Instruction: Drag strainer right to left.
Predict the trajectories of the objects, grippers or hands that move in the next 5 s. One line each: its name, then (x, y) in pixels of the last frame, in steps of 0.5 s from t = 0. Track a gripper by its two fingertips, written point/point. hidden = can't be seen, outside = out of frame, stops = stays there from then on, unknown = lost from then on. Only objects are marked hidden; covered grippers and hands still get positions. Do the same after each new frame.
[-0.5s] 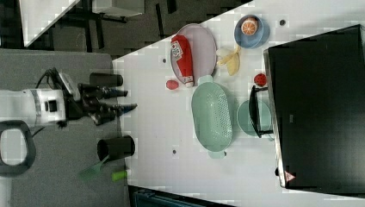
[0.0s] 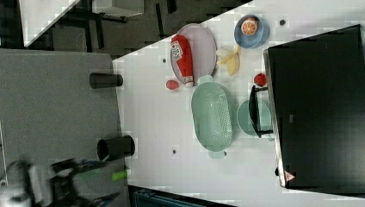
green oval strainer: (212, 117) (212, 117) (212, 117) (212, 117) (210, 117) (204, 119) (196, 122) (187, 126) (177, 122) (168, 119) (159, 118)
black robot gripper: (107, 164)/(120, 194) (149, 146)/(159, 173) (191, 129)/(199, 153) (206, 112)/(212, 134) (203, 102)/(208, 124) (201, 109)/(205, 130) (194, 114)/(197, 135) (183, 118)/(185, 138) (176, 111)/(177, 130) (166, 110)/(167, 129) (157, 109)/(159, 128)

